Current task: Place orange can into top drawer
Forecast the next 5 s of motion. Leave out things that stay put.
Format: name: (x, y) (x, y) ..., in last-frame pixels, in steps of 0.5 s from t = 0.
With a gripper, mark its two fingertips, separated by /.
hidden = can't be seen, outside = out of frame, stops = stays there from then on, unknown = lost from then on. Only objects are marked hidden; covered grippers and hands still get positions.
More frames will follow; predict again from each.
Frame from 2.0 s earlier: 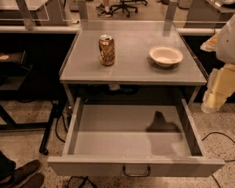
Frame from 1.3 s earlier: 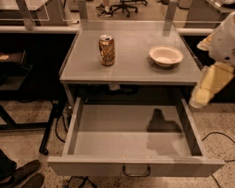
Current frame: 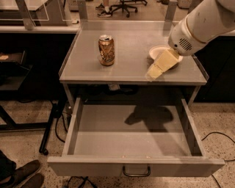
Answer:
orange can: (107, 50) (107, 50) (107, 50) (107, 50) (107, 50) (107, 50) (107, 50) (107, 50) (107, 50) (107, 50) (115, 46)
robot gripper: (149, 78)/(170, 37) (129, 72)/(150, 40) (124, 70)/(144, 41) (117, 67)/(137, 42) (105, 63)/(125, 41) (100, 62)/(117, 41) (94, 60)/(110, 41) (97, 59)/(108, 43) (99, 57)/(107, 45) (101, 56)/(106, 46) (108, 53)/(112, 44)

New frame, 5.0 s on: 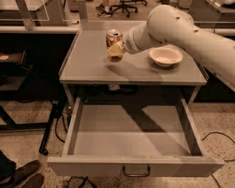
orange can: (115, 46) (119, 47) (123, 53) (127, 61) (129, 73) (127, 92) (125, 106) (124, 113) (121, 126) (121, 125) (121, 124)
robot gripper: (108, 53)/(112, 44) (112, 55)/(115, 45) (115, 61)/(119, 51) (119, 70)/(123, 59) (121, 81)/(124, 70) (117, 100)/(121, 89) (115, 114)/(119, 102) (114, 121)/(118, 110) (112, 133)/(115, 123) (113, 132)/(115, 123) (113, 130)/(115, 122)

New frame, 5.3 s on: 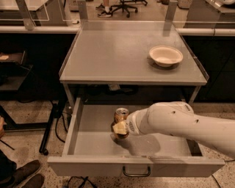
orange can: (121, 123) (124, 118) (126, 113) (126, 114) (127, 117) (128, 122) (129, 125) (129, 127) (129, 129) stops
robot gripper: (113, 129)/(115, 121) (116, 124)/(117, 116) (117, 119)/(119, 111) (117, 120)/(120, 112) (118, 123)/(120, 116) (119, 127)/(121, 120) (120, 130)/(122, 123) (120, 133)/(122, 125) (120, 134)/(122, 127) stops

